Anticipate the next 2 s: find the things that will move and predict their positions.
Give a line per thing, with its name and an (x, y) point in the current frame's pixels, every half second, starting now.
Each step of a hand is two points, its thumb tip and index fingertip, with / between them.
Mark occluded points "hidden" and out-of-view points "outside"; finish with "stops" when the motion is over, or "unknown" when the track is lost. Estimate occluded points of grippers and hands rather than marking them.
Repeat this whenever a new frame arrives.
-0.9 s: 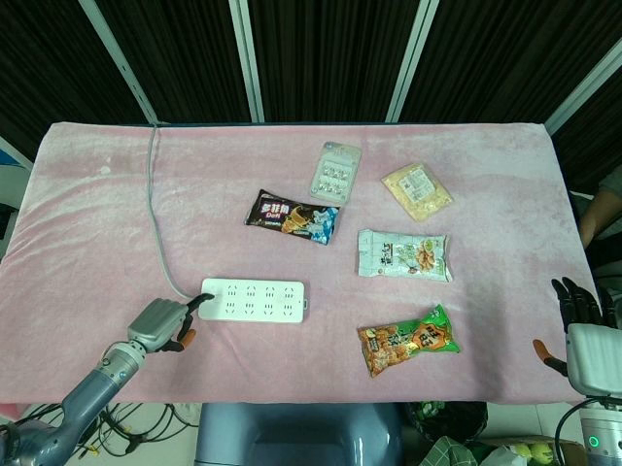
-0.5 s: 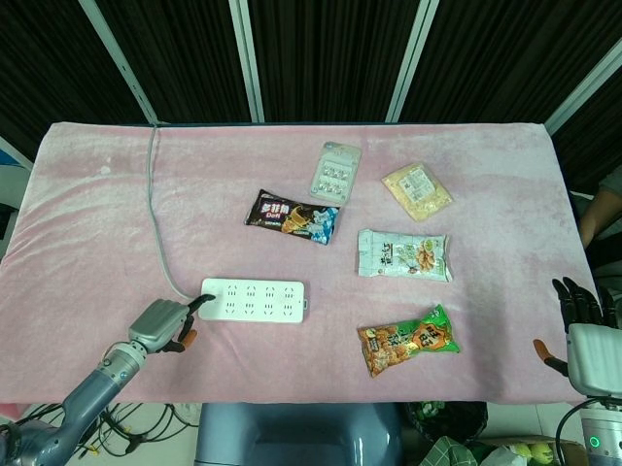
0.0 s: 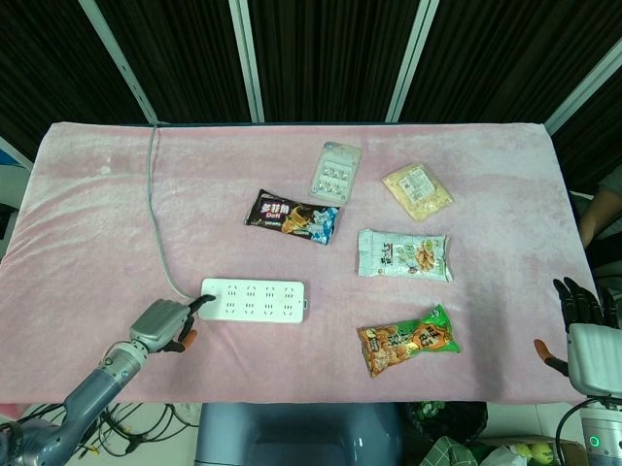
left hand: (195, 332)/(214, 297) (195, 332)/(215, 298) (197, 331)/(217, 297) (194, 320)/(212, 285) (118, 328)/(113, 266)

